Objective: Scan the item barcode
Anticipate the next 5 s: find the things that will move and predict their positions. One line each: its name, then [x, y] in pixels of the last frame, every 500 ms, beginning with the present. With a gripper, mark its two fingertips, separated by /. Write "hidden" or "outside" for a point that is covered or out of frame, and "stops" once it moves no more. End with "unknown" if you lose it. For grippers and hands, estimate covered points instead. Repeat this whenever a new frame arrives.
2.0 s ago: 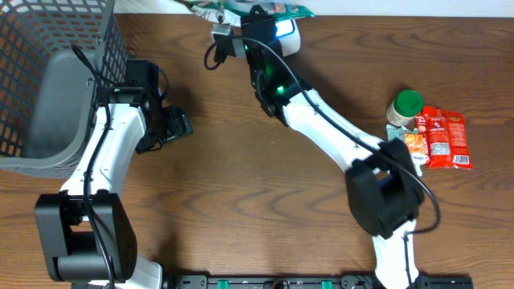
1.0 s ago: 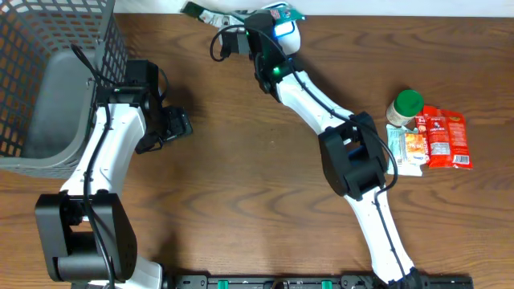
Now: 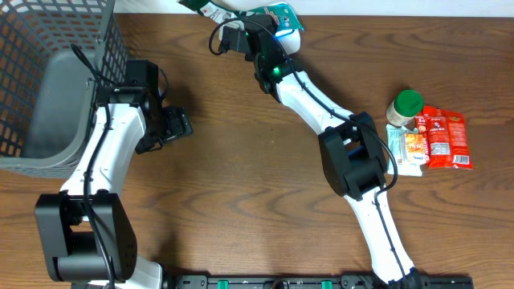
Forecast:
green and white flat packet: [242, 10] [245, 9] [246, 8] [260, 56] [282, 100] [309, 121] [337, 143] stops
robot's right gripper: [256, 24]/[256, 24] [259, 31]/[259, 31] [257, 24]/[257, 24] [266, 89]/[266, 89] [300, 129]/[300, 129] [340, 150]/[341, 150] [334, 148]/[361, 143] [305, 136]/[305, 136] [306, 143]/[306, 143] [324, 140]/[324, 140] [292, 145]/[293, 144]

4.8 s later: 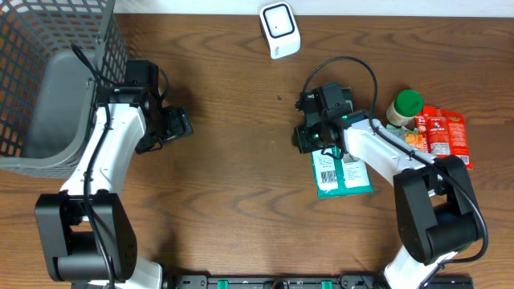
green and white flat packet: [337, 143] [341, 142] [347, 141] [358, 140] stops
robot's right gripper: [292, 142]/[301, 140] [297, 149]/[300, 148] [317, 146]/[318, 146] [328, 146]/[328, 146] [314, 150]/[330, 145] [309, 126]/[347, 117] [309, 126]/[347, 117] [312, 131]/[349, 122] [358, 105]/[408, 99] [384, 160]/[433, 159] [402, 154]/[452, 153]

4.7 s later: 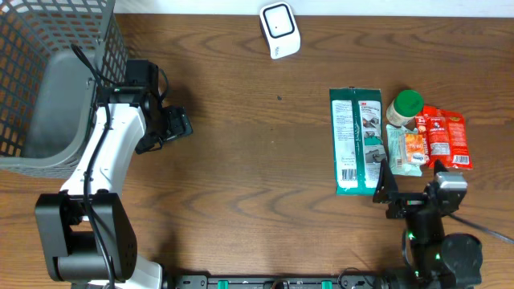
robot's left gripper: [153, 141]/[185, 131] [153, 141]/[185, 131] [153, 141]/[185, 131] [153, 141]/[185, 131] [153, 141]/[185, 131] [153, 141]/[185, 131] [149, 135]/[182, 125] [120, 122]/[160, 111] [96, 147]/[142, 138] [81, 227]/[132, 224] [105, 216]/[149, 213]
robot's right gripper: [385, 160]/[432, 161] [406, 155]/[458, 154] [383, 156]/[427, 156] [371, 165]/[414, 164] stops

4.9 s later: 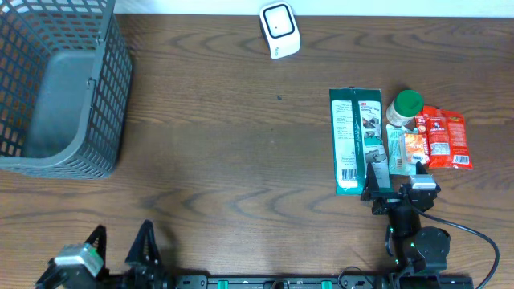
robot's left gripper: [103, 223]/[147, 219] [85, 169]/[134, 172] [104, 151]/[149, 155] [128, 150]/[166, 152] [144, 161]/[179, 161] [147, 160]/[185, 165] stops

